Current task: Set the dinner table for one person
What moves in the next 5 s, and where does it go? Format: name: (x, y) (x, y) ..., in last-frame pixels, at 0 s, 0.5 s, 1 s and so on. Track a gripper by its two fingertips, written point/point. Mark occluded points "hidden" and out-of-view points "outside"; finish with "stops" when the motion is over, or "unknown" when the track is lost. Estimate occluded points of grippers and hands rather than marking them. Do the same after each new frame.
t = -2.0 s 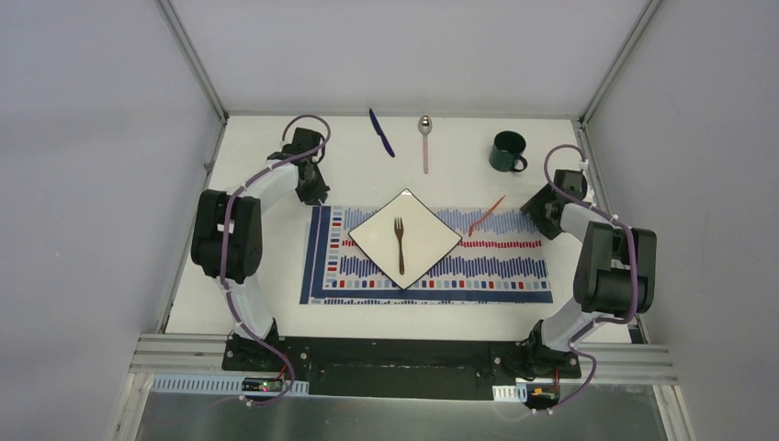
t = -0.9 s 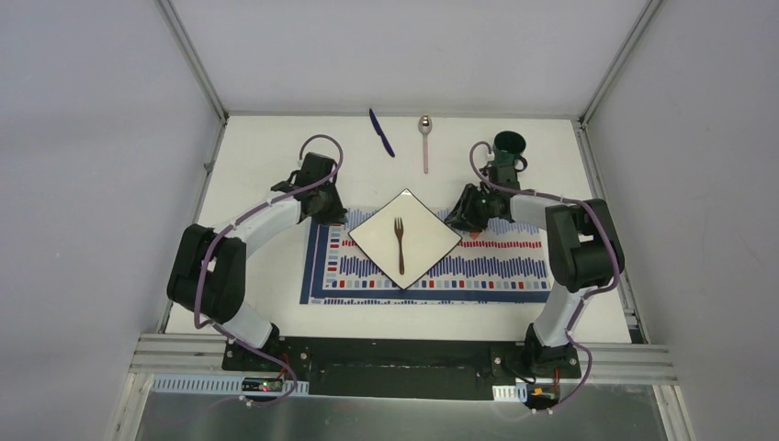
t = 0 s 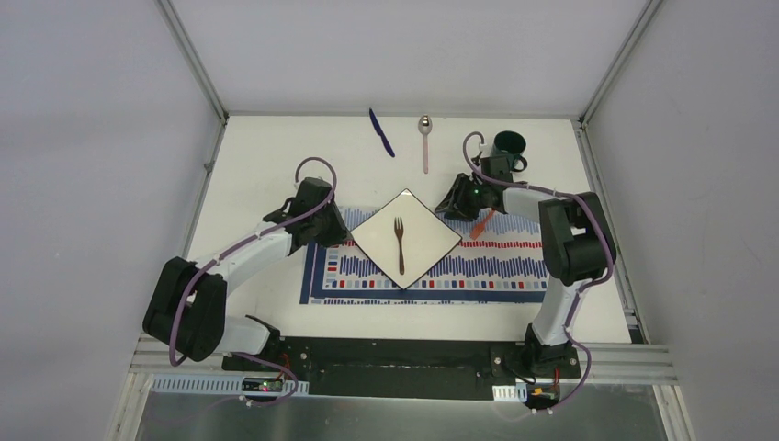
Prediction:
white square plate: (405, 239) (405, 239) (408, 240) (408, 240) (408, 242) (410, 243) (410, 244) (408, 244) (414, 250) (425, 257) (425, 257)
brown wooden fork: (399, 245) (399, 245) (400, 245) (399, 246) (399, 245) (401, 244) (400, 245) (398, 246) (403, 253) (414, 262) (414, 262)
robot's left gripper: (353, 237)/(357, 234) (360, 239)/(363, 236) (364, 236)/(367, 233) (367, 229)/(370, 226) (378, 215)/(381, 213) (384, 213)/(387, 211) (380, 216)/(382, 214) (372, 220)/(376, 217) (374, 238)/(382, 234) (383, 251)/(390, 247) (385, 249)/(391, 246)
robot's right gripper: (436, 210)/(444, 215) (432, 213)/(440, 218) (433, 216)/(433, 216) (436, 221)/(436, 221) (442, 238)/(442, 238) (446, 240)/(446, 240) (442, 238)/(442, 238) (432, 231)/(435, 233) (438, 232)/(445, 235) (450, 235)/(455, 237) (448, 232)/(448, 232)

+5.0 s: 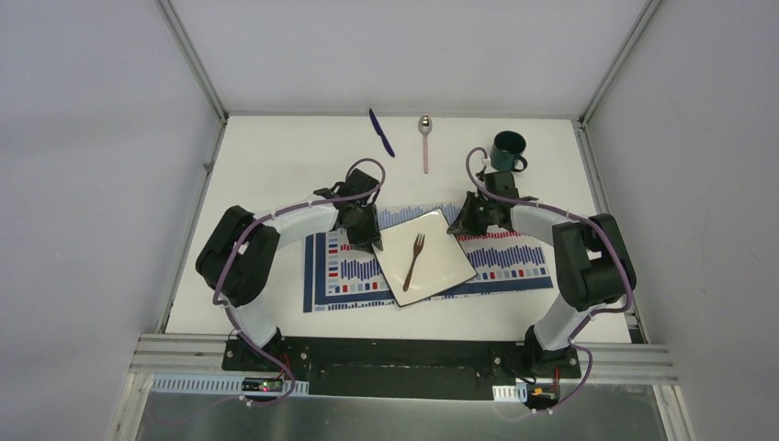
brown wooden fork: (414, 262) (414, 253) (414, 253) (421, 259) (422, 259) (422, 248) stops
robot's left gripper: (385, 248)/(391, 245) (389, 237)/(394, 234) (388, 238)/(395, 235) (396, 241)/(403, 238) (396, 242)/(401, 239) (402, 222)/(407, 219) (405, 217)/(410, 214) (401, 229)/(407, 226) (389, 220)/(416, 208) (367, 203)/(391, 195) (366, 206)/(389, 199)
robot's right gripper: (448, 231)/(448, 231) (451, 228)/(451, 228) (445, 225)/(451, 228) (457, 238)/(466, 242) (459, 238)/(459, 238) (464, 240)/(464, 240) (464, 240)/(464, 240) (462, 236)/(463, 237) (475, 215)/(490, 221) (436, 168)/(446, 169) (428, 157)/(438, 155)

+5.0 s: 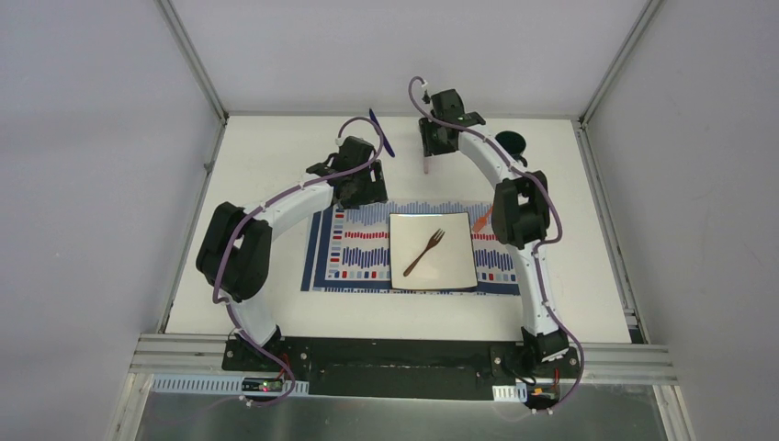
robot's right gripper: (426, 154)/(437, 152) (427, 168)/(437, 165) (425, 167)/(437, 164) (420, 157)/(433, 156) (405, 136)/(418, 136) (407, 155)/(420, 155) (411, 156)/(425, 156) (410, 157)/(424, 157) (407, 137)/(422, 137) (422, 148)/(437, 148) (422, 148)/(437, 148)

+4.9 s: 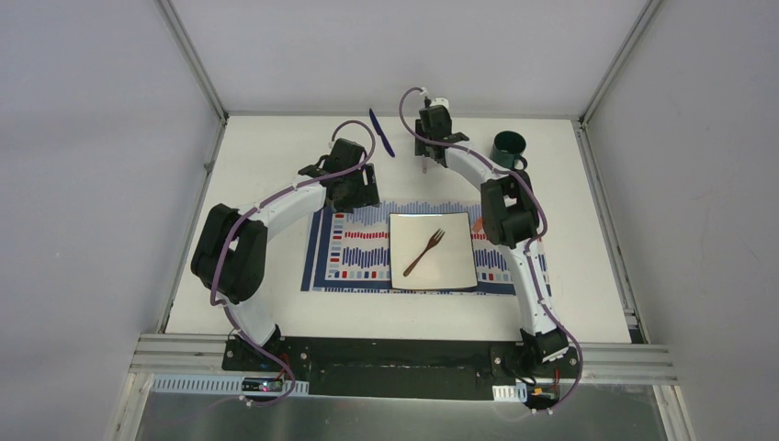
pink-handled spoon: (425, 144) (425, 144) (427, 144) (432, 150) (440, 162) (450, 166) (460, 164) (453, 180) (449, 187) stops
robot's right gripper: (423, 147)/(438, 147) (422, 150)/(432, 150) (424, 150)/(429, 150) (431, 157)/(433, 157) (441, 170)/(442, 170) (450, 175)/(451, 175) (464, 177)/(465, 177) (479, 201)/(483, 201) (447, 186)/(459, 189) (436, 182)/(448, 185) (444, 185)/(447, 186)

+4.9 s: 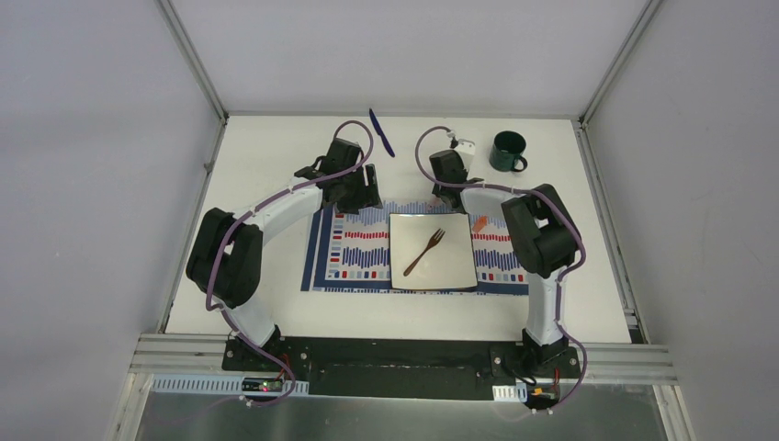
pink-handled spoon: (449, 186) (451, 185) (460, 179) stops
robot's left gripper: (366, 211)/(386, 204) (365, 211)/(386, 204) (366, 210)/(387, 204) (374, 210)/(393, 203) (375, 209)/(395, 202) (415, 190)/(415, 190) (453, 168)/(463, 164) (452, 186)/(463, 184) (449, 184)/(460, 182) (435, 183)/(443, 182) (435, 182)/(442, 181)
robot's right gripper: (442, 185)/(448, 187) (449, 186)/(449, 186) (461, 183)/(461, 183) (457, 169)/(457, 169) (482, 182)/(482, 182) (483, 193)/(487, 194) (488, 192)/(493, 193) (484, 197)/(489, 198) (475, 198)/(479, 199) (459, 187)/(468, 189) (453, 182)/(462, 184)

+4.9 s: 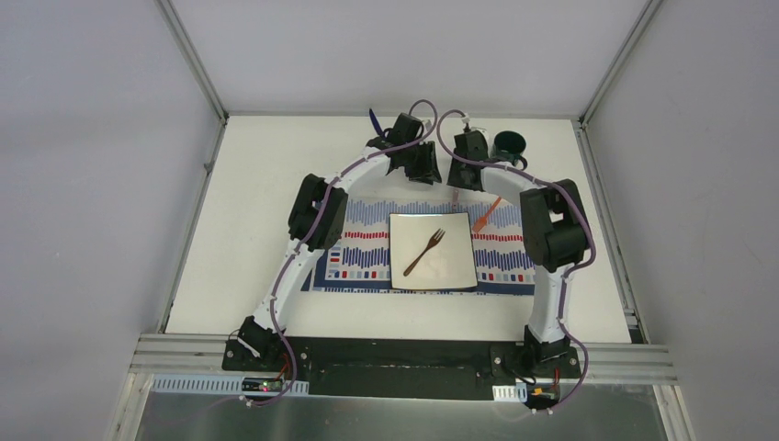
pink-handled spoon: (459, 175) (458, 175) (459, 174) (466, 177) (474, 172) (482, 167) stops
robot's right gripper: (453, 181)/(463, 183) (454, 181)/(460, 182) (457, 180)/(457, 180) (466, 180)/(466, 180) (475, 171)/(475, 171) (480, 170)/(480, 170) (482, 178)/(482, 178) (483, 178)/(483, 178) (479, 172)/(479, 172) stops

